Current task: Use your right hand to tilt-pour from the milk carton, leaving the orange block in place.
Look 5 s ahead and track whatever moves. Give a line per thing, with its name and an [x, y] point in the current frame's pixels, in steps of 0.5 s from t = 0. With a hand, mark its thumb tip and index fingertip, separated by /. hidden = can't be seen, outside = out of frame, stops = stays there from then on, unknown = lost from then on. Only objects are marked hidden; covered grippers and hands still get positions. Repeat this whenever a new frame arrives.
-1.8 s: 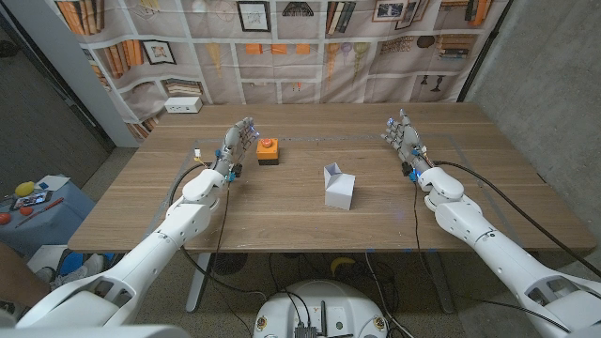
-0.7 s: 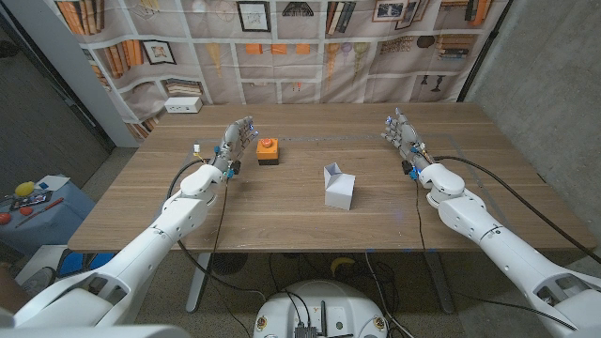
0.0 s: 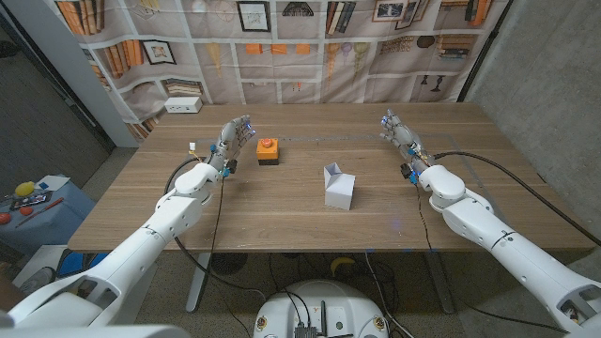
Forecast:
right robot hand: [389, 110]/[383, 118] [386, 119]/[386, 122] [383, 129]/[389, 126] [380, 138]/[391, 130] [372, 146]/[386, 134] [365, 157]/[379, 140] [358, 170]/[372, 148] [351, 182]/[364, 155] [346, 192]/[358, 161] [343, 200]/[353, 166] [341, 201]/[350, 167]

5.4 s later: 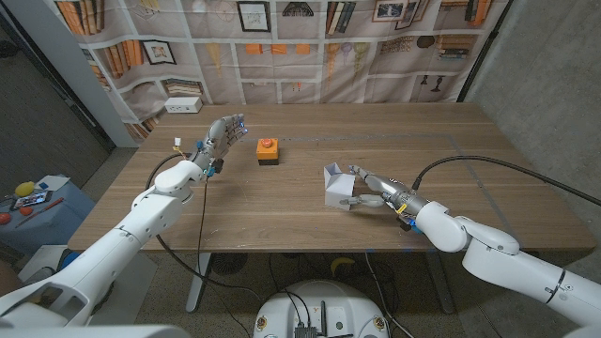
white milk carton: [339, 188] [339, 188] [339, 188] [339, 188] [339, 188] [342, 183] [348, 175] [354, 166] [363, 156] [372, 150] [379, 146]
left robot hand: [237, 115]/[243, 116] [238, 116]/[244, 117] [239, 116]/[245, 117] [240, 117]/[246, 119] [241, 119]/[247, 121] [242, 121]/[248, 123] [243, 123]/[250, 124] [245, 124]/[252, 125] [249, 126]/[256, 127] [254, 126]/[261, 128] [259, 126]/[265, 128]
right robot hand: [340, 202]/[348, 168] [339, 201]/[347, 169] [339, 200]/[346, 170] [338, 200]/[343, 172] [340, 199]/[344, 172] [343, 194]/[347, 167] [348, 187]/[352, 158] [355, 178]/[358, 149] [364, 169]/[366, 139] [373, 162]/[374, 133] [381, 157]/[380, 128]

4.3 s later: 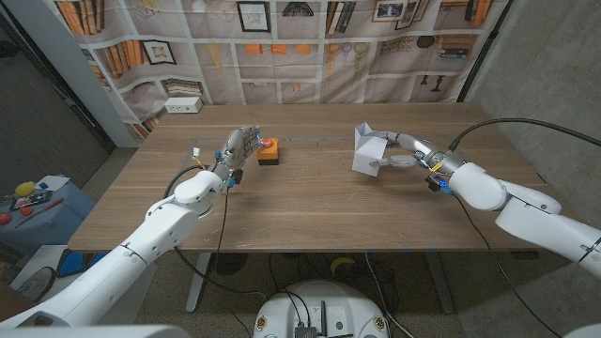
white milk carton: [369, 151] [376, 147] [383, 143] [388, 142] [392, 142] [397, 142] [402, 142] [410, 142] [418, 142] [425, 140] [429, 138]
left robot hand: [253, 127]/[259, 129] [257, 126]/[263, 128] [261, 125]/[268, 127] [264, 125]/[270, 127] [266, 125]/[272, 127] [267, 125]/[274, 126] [269, 124]/[275, 126] stops
right robot hand: [370, 163]/[372, 134] [378, 159]/[378, 130] [386, 155]/[384, 126] [392, 153]/[387, 124] [397, 153]/[390, 125] [403, 151]/[394, 124] [411, 150]/[399, 124] [419, 149]/[405, 125] [427, 148]/[412, 126] [434, 146]/[417, 126] [438, 143]/[421, 126]

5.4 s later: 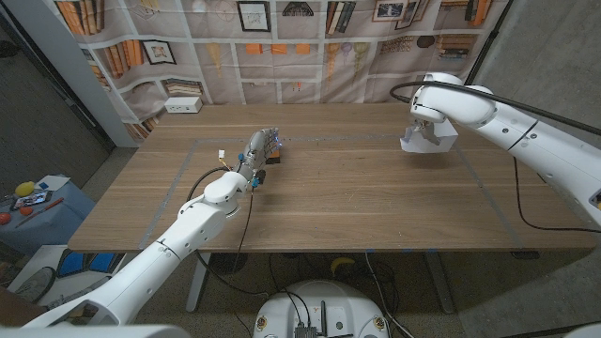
white milk carton: [430, 137] [424, 138] [416, 136] [410, 134] [406, 132] [404, 131] [400, 129] [397, 129] [393, 129] [385, 132] [377, 134]
left robot hand: [270, 129]/[277, 131] [270, 128]/[277, 130] [270, 127]/[277, 129] [269, 127]/[275, 129] [265, 127]/[271, 129] [262, 120]/[269, 122] [255, 115]/[261, 116] [248, 111]/[253, 111] [240, 110]/[245, 110] [237, 111]/[243, 111] [234, 112]/[240, 112]
right robot hand: [439, 143]/[422, 125] [432, 144]/[416, 125] [424, 142]/[410, 121] [416, 142]/[405, 117] [411, 141]/[401, 115] [409, 140]/[399, 113] [405, 140]/[397, 111] [400, 138]/[395, 110] [396, 139]/[392, 111] [387, 141]/[385, 114] [379, 144]/[378, 118]

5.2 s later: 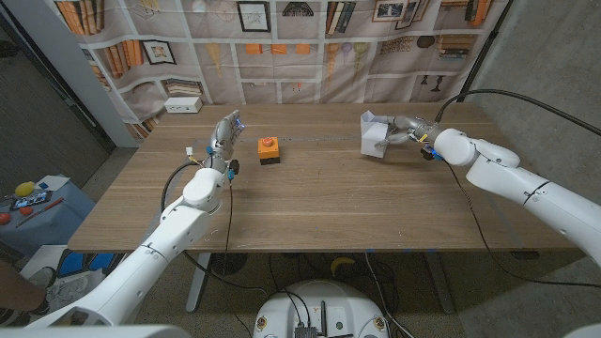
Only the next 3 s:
white milk carton: [374, 135] [371, 141] [370, 143] stops
right robot hand: [376, 146]/[376, 119] [372, 150]/[374, 125] [370, 153]/[373, 128] [367, 154]/[372, 130] [365, 155]/[371, 131] [363, 153]/[370, 131] [363, 149]/[369, 131]

